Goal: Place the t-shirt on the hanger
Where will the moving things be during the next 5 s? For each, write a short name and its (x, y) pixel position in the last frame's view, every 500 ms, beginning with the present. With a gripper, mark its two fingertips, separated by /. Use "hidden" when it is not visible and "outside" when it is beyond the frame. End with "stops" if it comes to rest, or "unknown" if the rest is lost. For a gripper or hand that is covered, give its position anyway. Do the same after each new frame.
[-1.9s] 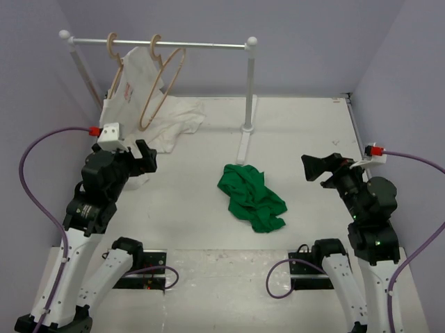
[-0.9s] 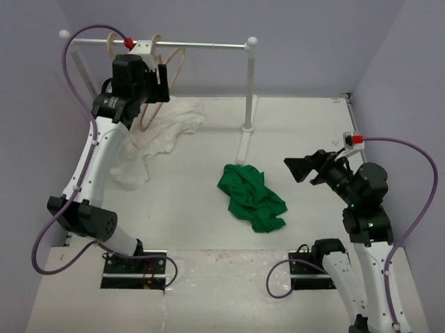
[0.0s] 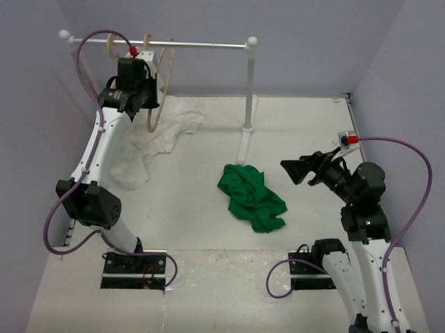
green t-shirt: (252, 198) (252, 198) (252, 198) (252, 198) (248, 197) (243, 195) (256, 187) (270, 179) (273, 180) (274, 180) (270, 192)
beige clothes hanger: (159, 83) (162, 83) (168, 96) (176, 119) (171, 124) (159, 120) (158, 119) (158, 118) (165, 123) (170, 126) (171, 126)
robot's left gripper: (152, 100)/(156, 100) (156, 103)/(156, 103) (151, 96)/(152, 96) (158, 145)/(158, 145) (166, 157)/(167, 157) (152, 152)/(152, 152) (144, 150)/(144, 150) (148, 150)/(148, 150) (155, 153)/(155, 153) (158, 154)/(158, 154) (158, 154)/(158, 154)
robot's right gripper: (282, 161)/(300, 156) (283, 160)/(301, 156) (276, 150)/(291, 150) (244, 157)/(261, 155) (248, 180)/(248, 180) (220, 172)/(220, 172) (217, 188)/(217, 188) (287, 137)/(301, 138) (248, 164)/(264, 162) (251, 183)/(251, 183) (254, 181)/(254, 181)

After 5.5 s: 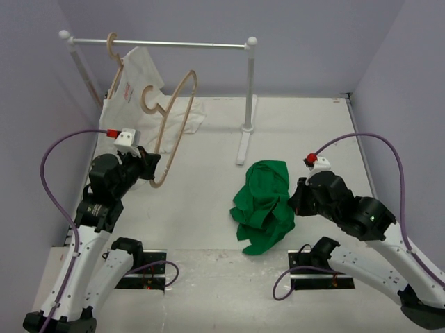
green t-shirt: (265, 206) (271, 201) (275, 198) (274, 198) (272, 197) (262, 189) (254, 185) (248, 182) stops
beige clothes hanger: (171, 126) (174, 130) (177, 134) (178, 135) (179, 135) (175, 133) (176, 136) (177, 139) (179, 142) (180, 143) (195, 147)
robot's left gripper: (159, 155)/(159, 155) (161, 157)/(161, 157) (164, 158)/(164, 158) (165, 159)/(166, 159) (165, 159)/(166, 159) (157, 155)/(157, 155) (156, 155)/(156, 155) (165, 162)/(165, 162) (166, 163)/(166, 163) (167, 164)/(167, 164) (174, 169)/(174, 169)
robot's right gripper: (289, 201)/(289, 201) (307, 166)/(316, 168) (277, 170)/(292, 171) (274, 189)/(279, 189) (252, 178)/(253, 178) (235, 128)/(235, 128) (235, 131)/(236, 132) (238, 139)/(254, 142) (259, 148)/(266, 149) (251, 144)/(257, 144) (250, 134)/(251, 134)

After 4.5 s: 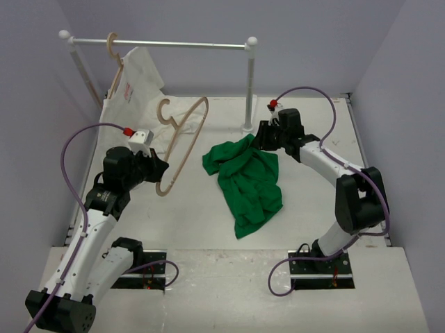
green t-shirt: (248, 182) (248, 180) (248, 179) (248, 178) (249, 178) (249, 178) (249, 178) (243, 175) (228, 161) (224, 158) (221, 159)
beige clothes hanger: (180, 143) (195, 147) (203, 157) (203, 162) (205, 162) (209, 161) (206, 157) (204, 151) (199, 140) (207, 143) (208, 143)
robot's left gripper: (167, 164)/(167, 164) (174, 169)/(174, 169) (181, 181)/(181, 182) (180, 182)/(180, 182) (182, 183)/(182, 183) (184, 181)/(184, 181) (183, 175)/(183, 175) (179, 168)/(179, 168) (172, 164)/(172, 164) (180, 166)/(180, 166) (179, 164)/(179, 164)
robot's right gripper: (252, 144)/(258, 144) (251, 136)/(251, 136) (249, 121)/(249, 121) (252, 126)/(252, 126) (252, 128)/(252, 128) (246, 122)/(247, 122) (234, 134)/(234, 134) (206, 148)/(206, 147) (187, 144)/(187, 144) (184, 151)/(184, 150) (176, 170)/(176, 170)

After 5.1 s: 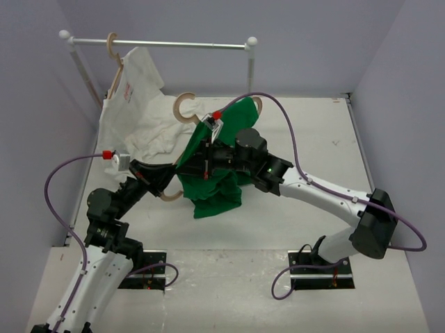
green t-shirt: (219, 159) (227, 166) (232, 169) (239, 172) (241, 168) (242, 162) (243, 164) (243, 164) (242, 165) (235, 164) (234, 155)
beige clothes hanger: (207, 143) (222, 146) (228, 154) (233, 157) (234, 141) (240, 126) (237, 130) (236, 131) (236, 133) (245, 146) (236, 137)
robot's left gripper: (178, 163)/(178, 164) (190, 161)/(190, 161) (191, 167)/(191, 167) (192, 161)/(192, 161) (156, 128)/(176, 141) (209, 160)/(220, 165) (213, 151)/(222, 154) (210, 146)/(220, 150) (221, 153)/(221, 153) (180, 125)/(180, 125) (188, 111)/(188, 111)
robot's right gripper: (176, 171)/(176, 170) (241, 139)/(255, 124) (248, 140)/(253, 121) (247, 149)/(247, 147) (254, 136)/(254, 135) (255, 127)/(256, 126) (251, 134)/(252, 133) (250, 135)/(251, 133) (250, 135)/(251, 134) (259, 149)/(260, 148) (249, 139)/(250, 138)

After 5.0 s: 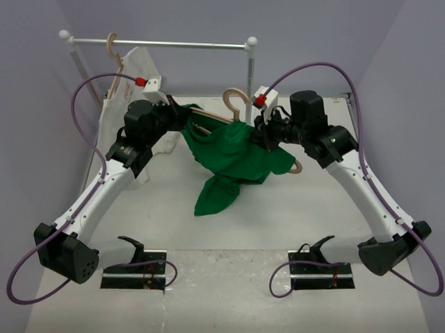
green t-shirt: (234, 154) (222, 152) (219, 154) (218, 158) (217, 162) (212, 161) (204, 157) (208, 144) (211, 142) stops
beige clothes hanger: (235, 136) (225, 138) (223, 140) (225, 144) (226, 147) (219, 143) (205, 133) (201, 118) (200, 112) (200, 109) (206, 108)
robot's left gripper: (190, 110)/(190, 110) (208, 106)/(208, 106) (200, 109)/(218, 119) (221, 103)/(229, 119) (229, 108)/(231, 112) (236, 114)/(236, 114) (210, 95)/(210, 95) (193, 76)/(193, 76) (185, 73)/(185, 73) (187, 66)/(187, 66) (201, 65)/(201, 65)
robot's right gripper: (248, 138)/(249, 136) (235, 136)/(236, 135) (237, 143)/(237, 141) (242, 145)/(242, 144) (244, 152)/(244, 150) (244, 151)/(244, 148) (260, 132)/(280, 122) (197, 174)/(217, 155) (177, 185)/(183, 181) (182, 213)/(182, 213) (175, 224)/(188, 209)

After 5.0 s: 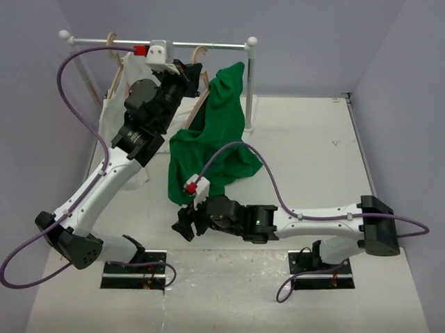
green t-shirt: (213, 143) (205, 159) (197, 174) (197, 174) (201, 170) (210, 161) (195, 145) (163, 124) (170, 141) (179, 137) (184, 132)
beige clothes hanger: (206, 108) (204, 128) (200, 150) (200, 148) (202, 143) (206, 135) (182, 109) (141, 72) (167, 91) (172, 92) (178, 83)
robot's left gripper: (200, 64)/(200, 64) (210, 102)/(210, 102) (204, 116)/(205, 116) (204, 115)/(204, 115) (205, 108)/(205, 108) (211, 101)/(211, 101) (191, 83)/(191, 83) (110, 14)/(110, 14) (169, 61)/(169, 61) (172, 41)/(172, 41) (175, 40)/(175, 40)
robot's right gripper: (173, 225)/(185, 211) (243, 142)/(265, 127) (258, 146)/(273, 132) (254, 141)/(261, 134) (286, 130)/(286, 130) (292, 133)/(293, 133) (284, 127)/(303, 128) (293, 115)/(314, 112) (289, 119)/(310, 117) (286, 122)/(305, 120) (284, 123)/(302, 121)

